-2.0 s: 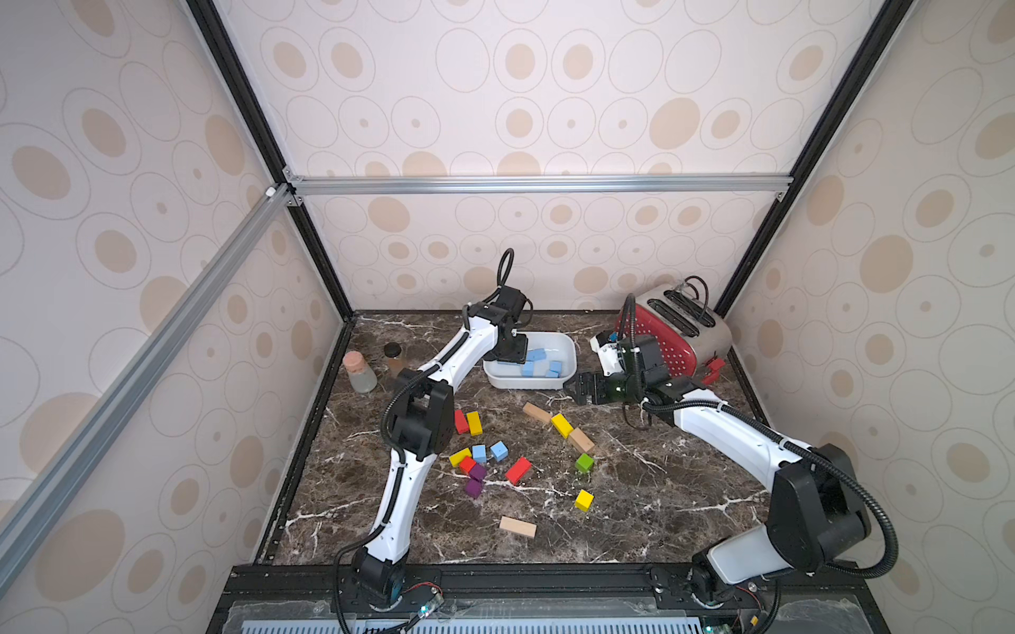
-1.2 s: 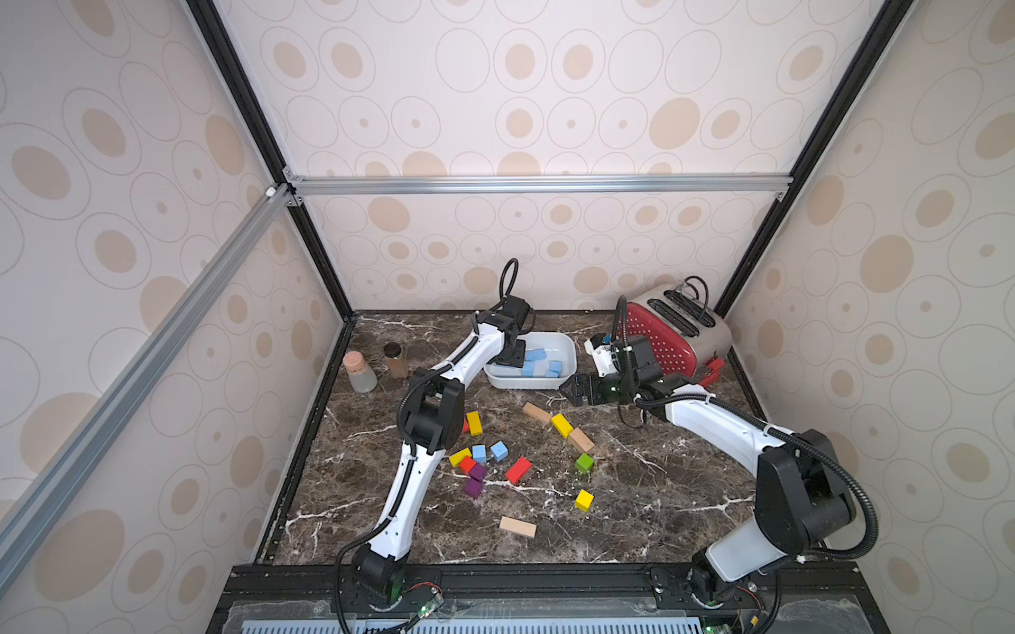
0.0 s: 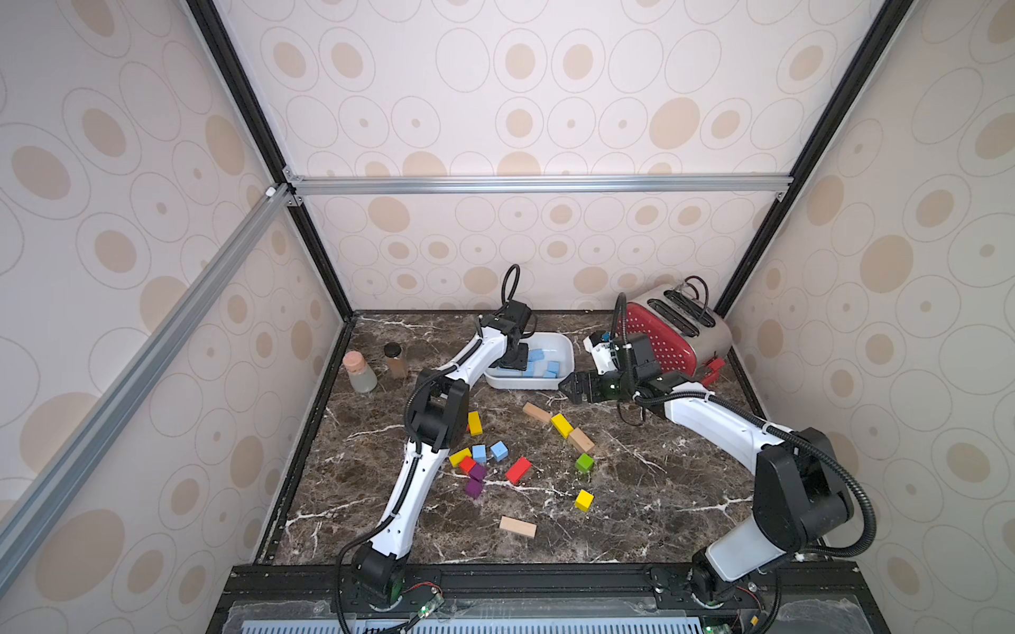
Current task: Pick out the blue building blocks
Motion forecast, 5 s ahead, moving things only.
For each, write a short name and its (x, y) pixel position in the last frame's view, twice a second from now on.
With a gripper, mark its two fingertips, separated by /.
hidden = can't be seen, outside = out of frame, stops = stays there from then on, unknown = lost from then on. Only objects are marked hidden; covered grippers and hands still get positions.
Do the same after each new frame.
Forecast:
robot's left gripper: (501, 364)/(521, 365) (498, 365)/(524, 365) (495, 345)/(529, 344) (481, 331)/(519, 329) (452, 360)/(494, 360) (438, 404)/(480, 404) (439, 435)/(481, 435) (451, 444)/(489, 442) (457, 451)/(488, 450) (467, 447)/(489, 446) (471, 447)/(488, 446)
robot's right gripper: (560, 386)/(589, 382) (560, 387)/(588, 382) (561, 386)/(589, 381) (562, 383)/(589, 376) (550, 409)/(576, 393) (551, 429)/(578, 411) (551, 438)/(579, 418) (545, 449)/(571, 428) (539, 457)/(563, 437) stops

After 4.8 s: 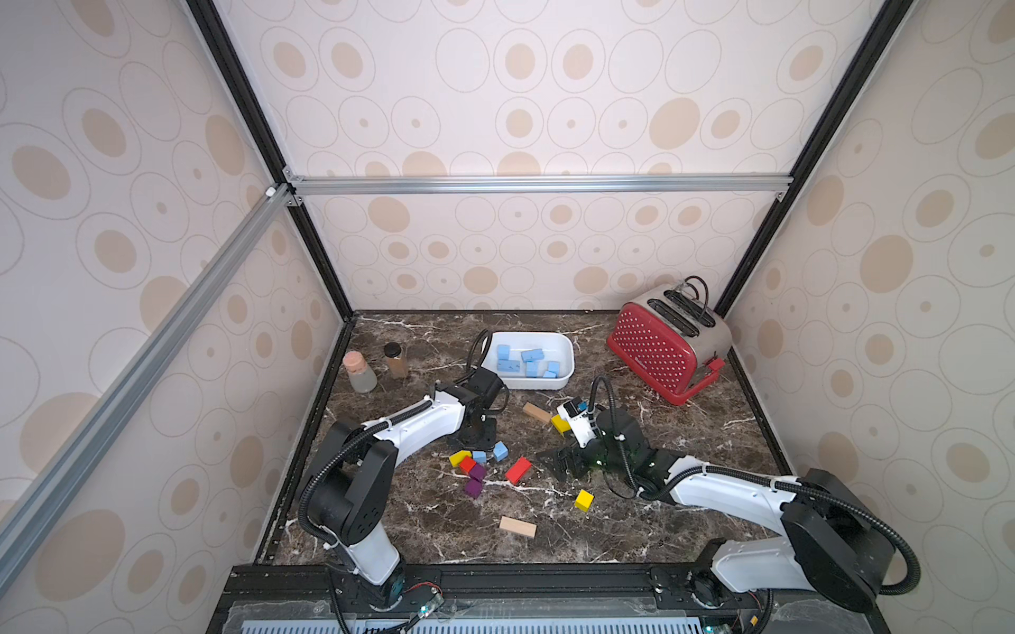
robot's left gripper: (470, 446)/(489, 445) (471, 449)/(488, 449) (473, 450)/(489, 449) (473, 450)/(491, 449) (473, 451)/(490, 450) (473, 454)/(488, 453) (476, 453)/(487, 453) (477, 432)/(488, 431) (484, 381)/(495, 381) (501, 356)/(511, 357) (514, 346)/(524, 348)
robot's right gripper: (538, 456)/(562, 436) (538, 456)/(563, 436) (538, 456)/(563, 436) (538, 455)/(563, 436) (538, 455)/(564, 435) (538, 454)/(563, 435) (538, 454)/(564, 434) (538, 445)/(565, 426) (541, 420)/(569, 405) (556, 408)/(584, 398) (563, 402)/(591, 394)

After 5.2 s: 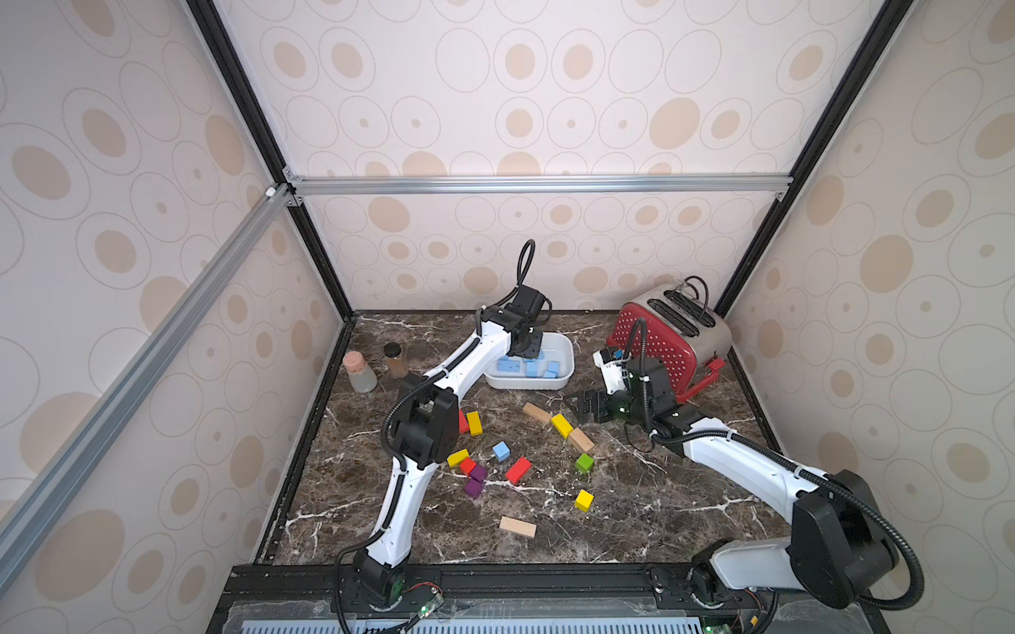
robot's left gripper: (518, 347)/(528, 348) (510, 352)/(520, 352) (515, 351)/(524, 351) (512, 350)/(521, 349) (509, 351)/(518, 350) (507, 353)/(519, 353) (504, 355)/(522, 354) (499, 334)/(529, 333) (489, 341)/(527, 345) (465, 382)/(506, 387) (446, 422)/(489, 424)
robot's right gripper: (565, 398)/(594, 391) (565, 400)/(593, 394) (564, 398)/(592, 393) (565, 397)/(592, 392) (565, 397)/(591, 392) (564, 397)/(591, 392) (563, 399)/(589, 394) (565, 396)/(590, 389) (567, 405)/(591, 393) (557, 428)/(580, 411) (545, 452)/(567, 432)

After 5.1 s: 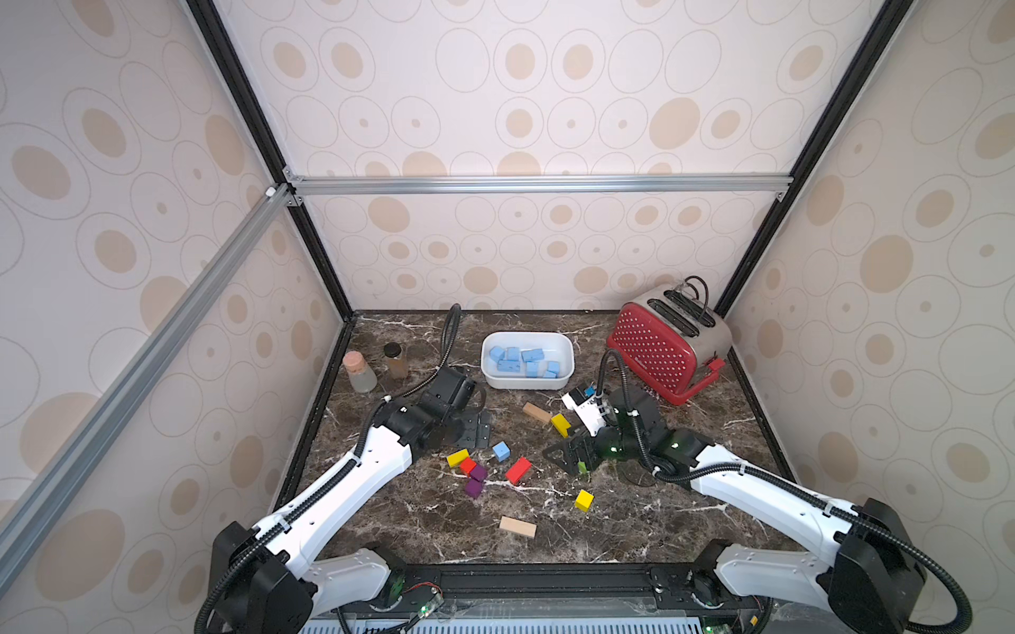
robot's left gripper: (443, 429)/(486, 429) (454, 449)/(494, 440) (481, 449)/(513, 435) (493, 448)/(522, 435) (493, 455)/(518, 445) (498, 457)/(514, 450) (495, 456)/(505, 452) (498, 425)/(509, 423) (508, 380)/(520, 379) (523, 363)/(534, 365) (541, 351)/(551, 353)
robot's right gripper: (544, 454)/(566, 433) (546, 456)/(570, 437) (547, 462)/(571, 443) (559, 456)/(584, 442) (560, 450)/(585, 438) (563, 449)/(588, 437) (563, 448)/(588, 436) (565, 444)/(590, 432) (571, 425)/(600, 415) (580, 415)/(610, 409) (584, 408)/(614, 402)

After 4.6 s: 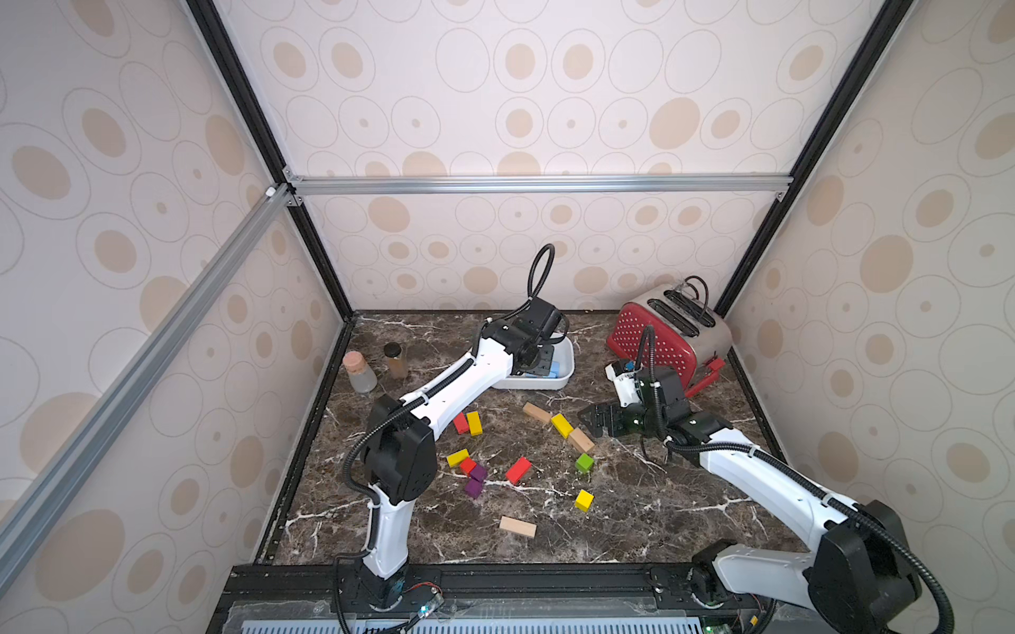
robot's left gripper: (527, 360)/(538, 362) (542, 352)/(552, 354) (545, 344)/(555, 346) (551, 352)/(560, 354) (552, 355)/(560, 356) (547, 355)/(565, 358) (539, 347)/(571, 351) (523, 326)/(558, 330) (462, 339)/(503, 346) (394, 383)/(437, 381) (356, 413)/(397, 401)
robot's right gripper: (580, 414)/(610, 408) (586, 408)/(615, 402) (584, 411)/(613, 405) (580, 415)/(608, 410) (579, 413)/(606, 408) (577, 410)/(604, 406) (578, 402)/(605, 397) (585, 391)/(613, 384) (599, 381)/(633, 374) (624, 379)/(665, 375) (635, 389)/(676, 388)

